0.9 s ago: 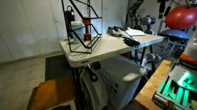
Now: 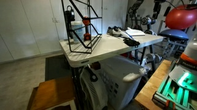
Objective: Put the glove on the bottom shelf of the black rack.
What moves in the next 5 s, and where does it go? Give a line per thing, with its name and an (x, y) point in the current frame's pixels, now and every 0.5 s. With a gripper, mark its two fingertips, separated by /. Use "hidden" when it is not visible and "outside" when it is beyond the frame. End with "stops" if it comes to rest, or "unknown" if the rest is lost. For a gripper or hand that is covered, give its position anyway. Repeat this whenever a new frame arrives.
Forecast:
black glove: (131, 42) (131, 42) (131, 42) (131, 42) (131, 42) (131, 42) (131, 42) (131, 42) (131, 42) (130, 42) (125, 40)
gripper: (155, 19)/(154, 18) (148, 26)/(144, 25) (143, 32)/(137, 32) (140, 35)/(133, 35) (134, 34)/(128, 33) (132, 35)/(126, 34) (131, 35)/(126, 35) (131, 37)/(127, 37) (130, 39)/(127, 39) (127, 39)/(127, 39) (122, 37)/(122, 37)

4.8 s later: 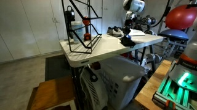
black glove: (127, 42) (120, 37) (113, 32) (110, 30) (106, 28) (101, 30) (97, 32) (97, 34) stops
gripper: (125, 38)/(125, 38) (118, 34)/(118, 34) (115, 29)/(115, 28) (114, 27)/(114, 27) (110, 25)/(110, 25) (105, 30)/(105, 29) (102, 31)/(102, 30) (102, 34)/(102, 33) (103, 34)/(100, 32) (104, 33)/(100, 28) (108, 33)/(103, 28)

